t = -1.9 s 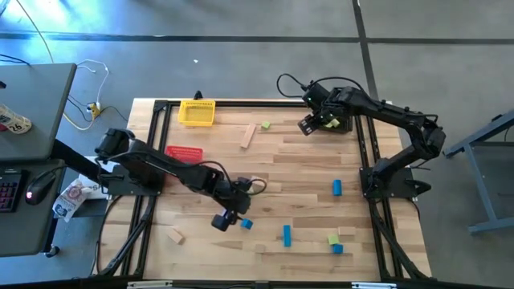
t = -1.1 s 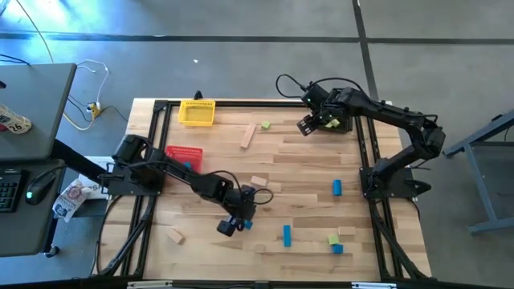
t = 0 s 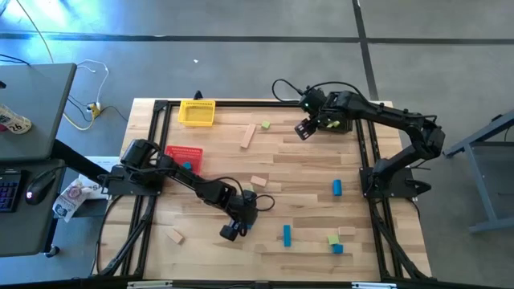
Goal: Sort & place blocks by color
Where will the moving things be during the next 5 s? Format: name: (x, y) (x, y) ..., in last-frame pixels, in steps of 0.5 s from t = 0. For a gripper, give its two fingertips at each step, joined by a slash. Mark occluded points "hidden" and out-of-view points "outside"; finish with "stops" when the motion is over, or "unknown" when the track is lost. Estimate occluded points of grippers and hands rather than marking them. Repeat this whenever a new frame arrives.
blue cube: (247, 224) (247, 224) hidden hidden hidden hidden hidden hidden hidden (190, 160) (190, 160)
robot's left gripper: (251, 220)/(247, 229) (251, 220)/(249, 225) (248, 204)/(246, 209) (233, 174)/(232, 179) (212, 153)/(213, 159) (196, 151)/(199, 156) (186, 154)/(190, 157) (184, 153)/(189, 157) (183, 152)/(190, 159) (194, 148)/(200, 156) (197, 145)/(202, 153)
robot's right gripper: (305, 127)/(312, 122) (305, 127)/(312, 122) (302, 126)/(309, 120) (294, 126)/(301, 120) (283, 137)/(288, 130) (271, 152)/(275, 144) (264, 165)/(268, 157) (262, 174)/(265, 166) (262, 175)/(265, 167) (259, 174)/(261, 165) (256, 167)/(260, 158)

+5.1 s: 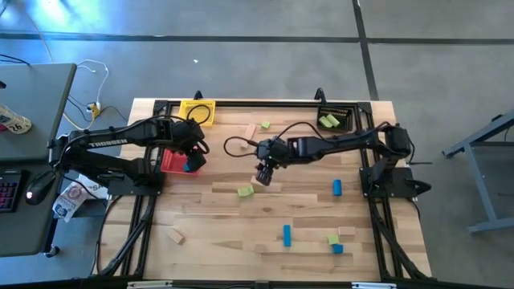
short wooden block: (259, 181) (259, 181) (259, 181) (259, 181) hidden hidden hidden (241, 140) (237, 137) stops
robot's left gripper: (197, 145)/(202, 153) (197, 144)/(202, 153) (197, 144)/(202, 152) (197, 144)/(202, 152) (198, 143)/(203, 152) (212, 139)/(218, 146) (222, 133)/(228, 139) (226, 133)/(231, 139) (232, 131)/(237, 138) stops
robot's right gripper: (256, 167)/(259, 159) (257, 177)/(260, 169) (258, 185)/(259, 176) (260, 187)/(262, 179) (261, 184)/(262, 180) (258, 162)/(259, 157) (247, 150)/(248, 145) (242, 144)/(243, 139) (237, 139)/(238, 133) stops

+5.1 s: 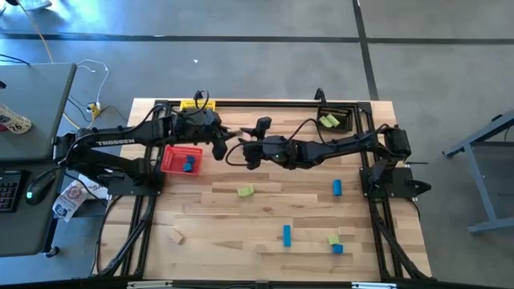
short wooden block: (234, 133) hidden hidden hidden hidden hidden (193, 116) hidden hidden hidden hidden
green arch block: (246, 191) (246, 191) (246, 191) (246, 191) (246, 191) (246, 191) (246, 191) (246, 191) (246, 191) (247, 185) (263, 164)
robot's left gripper: (234, 130)/(235, 132) (211, 114)/(212, 116) (197, 105)/(199, 107) (198, 110)/(200, 111) (200, 114)/(203, 115) (199, 108)/(204, 112) (207, 100)/(212, 104) (208, 108)/(212, 113) (208, 114)/(211, 120) (208, 115)/(211, 121) (208, 122)/(212, 128)
robot's right gripper: (239, 138)/(241, 129) (238, 163)/(239, 151) (242, 186)/(239, 174) (248, 193)/(245, 182) (252, 197)/(249, 186) (251, 196)/(248, 185) (251, 196)/(248, 185) (250, 196)/(247, 186) (250, 194)/(249, 189) (252, 187)/(252, 182) (262, 163)/(263, 158)

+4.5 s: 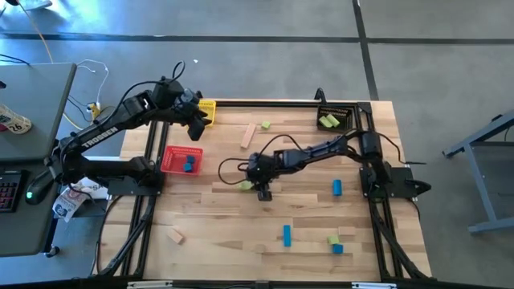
green arch block: (247, 185) (263, 164) (280, 143) hidden hidden hidden hidden (326, 120) stops
robot's left gripper: (208, 115)/(211, 121) (208, 122)/(212, 128) (217, 122)/(220, 128) (225, 124)/(228, 129) (229, 128)/(231, 133) (233, 130)/(236, 135) (236, 126)/(239, 131) (237, 123)/(241, 131) (232, 106)/(239, 114) (237, 100)/(245, 107) (243, 118)/(251, 124)
robot's right gripper: (252, 187)/(252, 182) (262, 163)/(263, 158) (284, 137)/(287, 132) (318, 119)/(322, 115) (329, 116)/(334, 114) (330, 120)/(334, 118) (326, 119)/(331, 116) (327, 120)/(334, 116) (322, 111)/(330, 107) (314, 112)/(322, 108) (314, 112)/(321, 108)

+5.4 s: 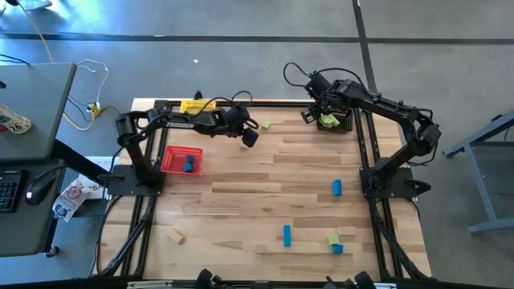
long wooden block: (248, 136) (248, 136) (248, 136) (247, 134) (236, 126) (212, 110) (206, 109) (202, 110) (202, 112) (202, 112) hidden
robot's left gripper: (243, 127)/(251, 133) (242, 134)/(250, 139) (243, 136)/(249, 142) (244, 139)/(247, 143) (233, 130)/(235, 133) (207, 109)/(211, 113) (197, 108)/(201, 111) (196, 112)/(200, 115) (195, 110)/(202, 116) (204, 108)/(211, 114) (212, 110)/(217, 118)
robot's right gripper: (314, 112)/(321, 108) (311, 114)/(319, 109) (307, 116)/(314, 111) (304, 135)/(311, 130) (309, 156)/(316, 150) (321, 163)/(329, 157) (330, 177)/(338, 172) (332, 188)/(341, 185) (332, 194)/(341, 192) (334, 193)/(343, 193) (337, 191)/(346, 191)

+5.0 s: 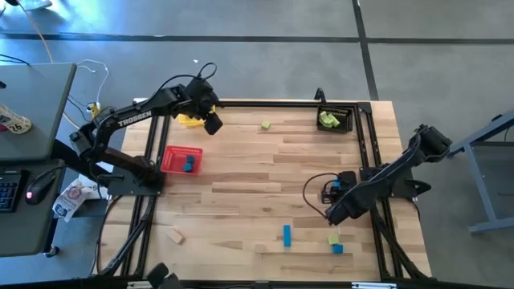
blue cylinder block: (337, 188) (337, 185) (333, 182) (309, 172) (284, 161) (269, 155) (263, 149) (263, 149) (263, 149) (261, 151) (253, 154)
robot's left gripper: (212, 110)/(217, 118) (212, 111)/(218, 118) (212, 111)/(218, 118) (219, 115)/(223, 124) (233, 130)/(235, 140) (244, 139)/(244, 150) (255, 143)/(255, 154) (263, 144)/(262, 156) (264, 144)/(264, 153) (263, 147)/(263, 153) (245, 149)/(245, 155)
robot's right gripper: (337, 191)/(346, 191) (335, 189)/(343, 189) (332, 188)/(337, 188) (308, 180)/(313, 178) (281, 167)/(285, 164) (267, 161)/(269, 156) (261, 155)/(262, 149) (260, 155)/(261, 149) (260, 154)/(261, 148) (260, 156)/(261, 149) (261, 160)/(263, 148)

